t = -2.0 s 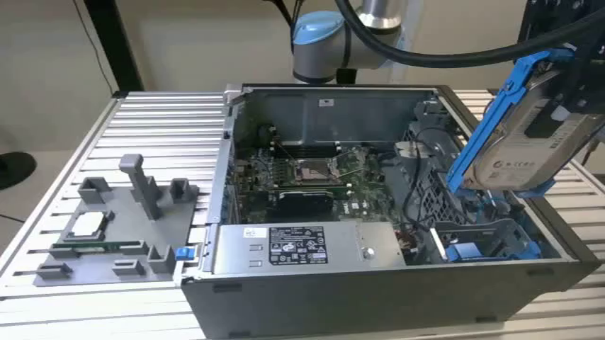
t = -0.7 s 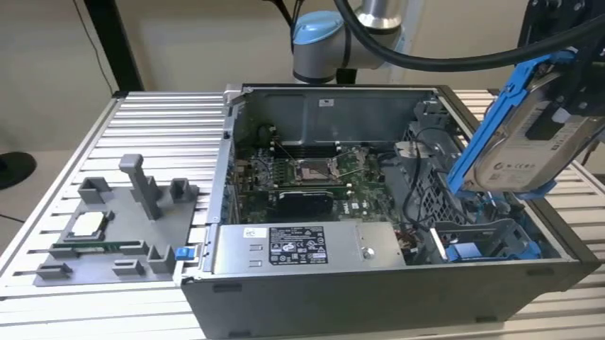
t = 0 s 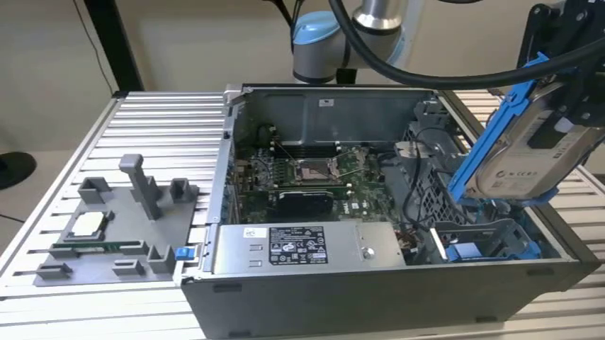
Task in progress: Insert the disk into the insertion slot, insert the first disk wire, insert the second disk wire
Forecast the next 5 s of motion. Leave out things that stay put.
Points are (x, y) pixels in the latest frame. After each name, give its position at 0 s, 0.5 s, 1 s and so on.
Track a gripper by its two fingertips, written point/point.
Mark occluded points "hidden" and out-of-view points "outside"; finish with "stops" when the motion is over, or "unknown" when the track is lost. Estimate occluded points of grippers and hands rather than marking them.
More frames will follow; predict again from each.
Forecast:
hard disk in blue caddy: (536, 142) (537, 145) (536, 149) (534, 153) (531, 158) (529, 163) (527, 168) (525, 172) (524, 174) stops
gripper: (529, 137)/(529, 137) (529, 143)/(529, 143) (528, 147)/(528, 147) (527, 152)/(527, 152) (524, 157)/(524, 157) (522, 161)/(522, 161) (519, 165)/(519, 165) (517, 170)/(517, 170) (516, 173)/(516, 173) stops

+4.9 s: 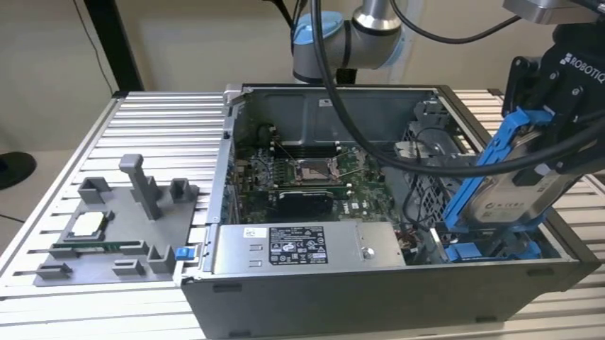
hard disk in blue caddy: (523, 177) (522, 178) (520, 181) (518, 184) (517, 188) (516, 191) (514, 193) (513, 195) (512, 197) (511, 199) (510, 202)
gripper: (515, 174)/(515, 174) (514, 176)/(514, 176) (513, 179)/(513, 179) (511, 182)/(511, 182) (509, 184)/(509, 184) (506, 187)/(506, 187) (504, 190)/(504, 190) (504, 192)/(504, 192) (502, 194)/(502, 194) (500, 195)/(500, 195) (497, 198)/(497, 198)

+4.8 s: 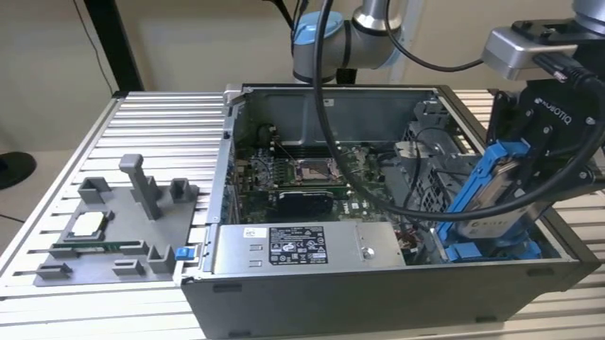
hard disk in blue caddy: (510, 200) (508, 205) (506, 210) (504, 214) (502, 216) (501, 219) (500, 221) (498, 226) (484, 241) (470, 256) (470, 256)
gripper: (498, 196)/(498, 196) (495, 201)/(495, 201) (491, 205)/(491, 205) (488, 209)/(488, 209) (485, 214)/(485, 214) (483, 216)/(483, 216) (483, 216)/(483, 216) (482, 213)/(485, 218) (471, 183)/(509, 240) stops

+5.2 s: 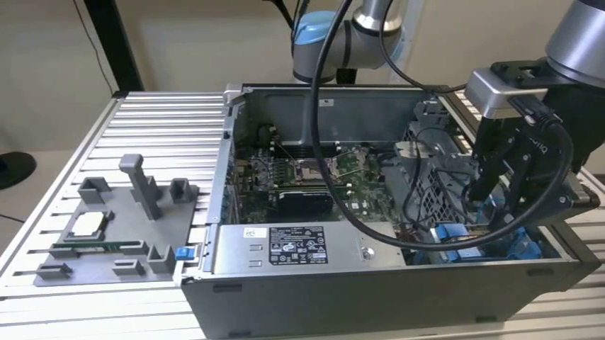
gripper: (473, 179)/(513, 237) (478, 171)/(519, 229) (483, 163)/(527, 221) (484, 161)/(528, 219) (484, 161)/(528, 219) (481, 160)/(525, 218) (481, 157)/(524, 213) (476, 153)/(517, 207) (470, 151)/(510, 203) stops

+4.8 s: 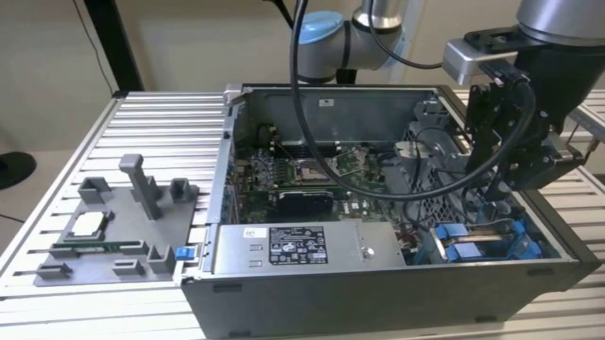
gripper: (468, 154)/(507, 205) (467, 154)/(506, 205) (467, 154)/(507, 205) (467, 153)/(506, 204) (466, 153)/(506, 203) (466, 153)/(506, 203) (466, 153)/(506, 203) (466, 153)/(506, 203) (465, 153)/(506, 203) (464, 150)/(503, 201) (478, 181)/(478, 181)

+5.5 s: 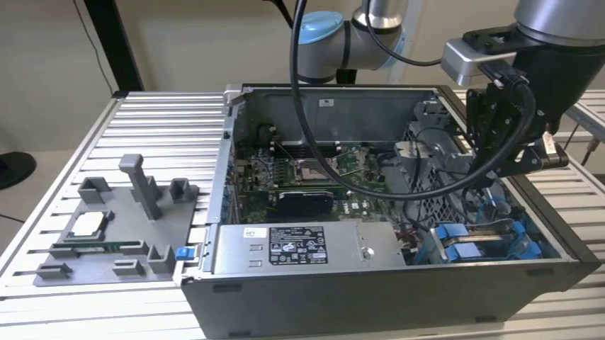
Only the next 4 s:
gripper: (478, 181)/(478, 181) (478, 180)/(478, 180) (481, 180)/(481, 180) (485, 180)/(485, 180) (487, 181)/(487, 181) (487, 184)/(487, 184) (486, 188)/(486, 188) (487, 191)/(487, 191) (488, 195)/(488, 195)

